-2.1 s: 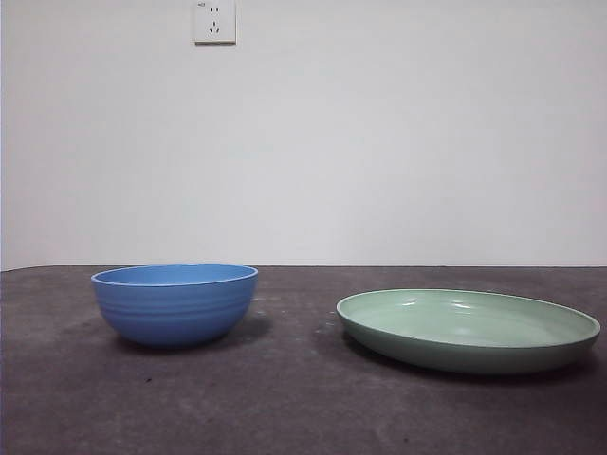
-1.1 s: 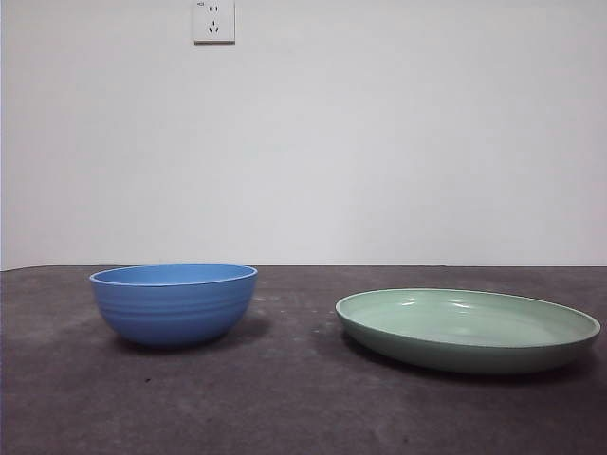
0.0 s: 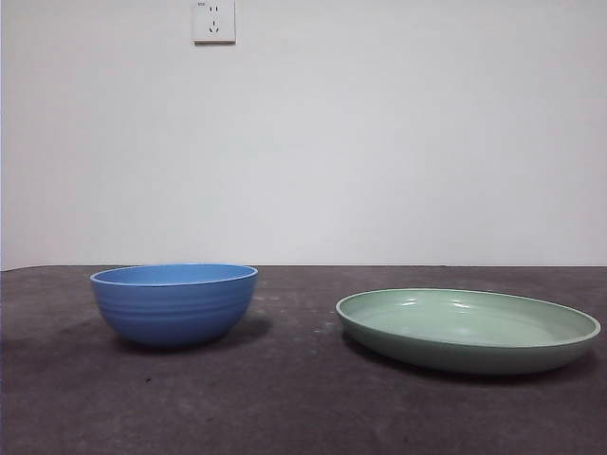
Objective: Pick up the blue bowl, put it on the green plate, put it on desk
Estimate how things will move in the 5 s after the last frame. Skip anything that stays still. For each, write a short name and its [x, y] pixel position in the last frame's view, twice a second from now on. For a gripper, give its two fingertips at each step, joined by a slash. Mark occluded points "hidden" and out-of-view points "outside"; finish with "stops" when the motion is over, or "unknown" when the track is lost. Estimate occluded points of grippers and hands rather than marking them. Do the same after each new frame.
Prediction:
blue bowl: [175, 305] [175, 305] [175, 305] [175, 305] [175, 305] [175, 305] [175, 305] [189, 270] [277, 206] [401, 230] [450, 292]
left gripper: outside outside [13, 25]/[0, 39] [40, 32]/[3, 79] [76, 64]/[9, 119] [139, 187]/[70, 205] [144, 292]/[83, 300] [131, 260]/[119, 261] [217, 198]/[206, 199] [336, 226]/[325, 227] [383, 287]/[372, 285]

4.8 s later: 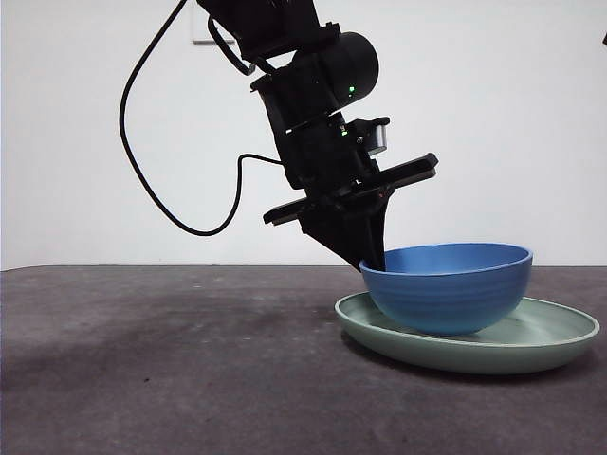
blue bowl: [447, 288] [456, 300] [467, 303] stops
left gripper: [381, 282]/[370, 282] [387, 293]/[375, 292] [406, 268]/[363, 274] [273, 100]/[246, 105] [168, 7]/[145, 35] [133, 15]/[103, 73] stops
right gripper: outside outside outside outside outside outside outside [581, 214]/[605, 231] [566, 263]/[605, 279] [561, 321]/[599, 336] [562, 331]/[578, 339]

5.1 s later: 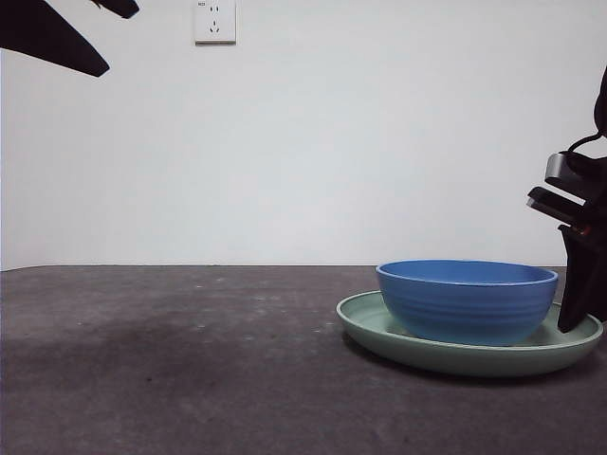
blue bowl: [467, 303] [452, 263] [402, 213] [337, 211] [295, 236] [288, 278] [285, 294] stops
green plate: [469, 333] [454, 293] [400, 241] [334, 238] [293, 264] [285, 307] [283, 323] stops
right gripper: [562, 331]/[575, 338] [543, 282]/[556, 289] [491, 241]/[501, 247] [429, 238]/[439, 243] [388, 260]/[398, 264] [382, 300]/[391, 304] [373, 306]/[397, 317] [386, 211]/[416, 228] [429, 94]/[460, 116] [479, 71]/[509, 103] [488, 66]/[517, 101]

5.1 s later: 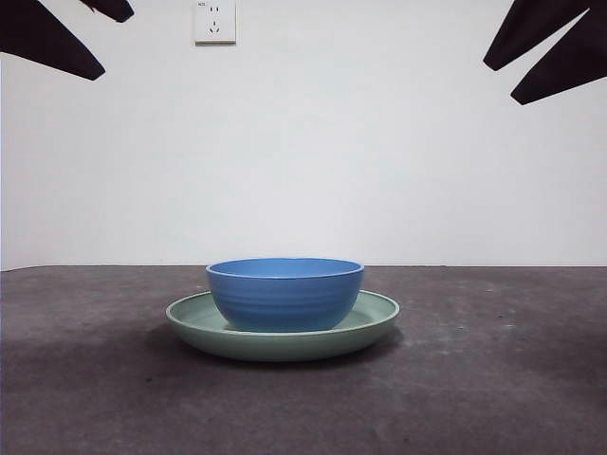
left gripper: [129, 17]/[100, 76] [120, 34]/[106, 60] [118, 42]/[110, 52] [108, 25]/[100, 34] [93, 0]/[85, 6] outside outside outside outside outside outside
right gripper: [488, 66]/[517, 100] [495, 73]/[511, 94] [499, 78]/[509, 88] [499, 78]/[509, 88] [498, 77]/[508, 87] [495, 75]/[506, 85] [495, 75]/[506, 85] [495, 75]/[506, 85] [495, 75]/[506, 85] [495, 75]/[506, 85] [548, 45]/[556, 56]

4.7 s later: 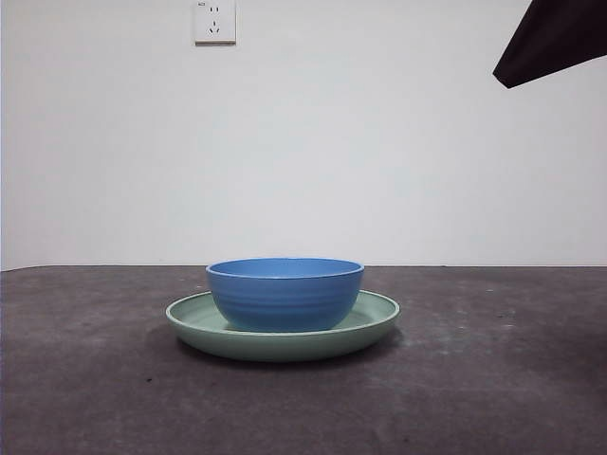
right gripper: [495, 75]/[506, 85] [581, 27]/[588, 37] outside outside outside outside outside outside outside outside outside

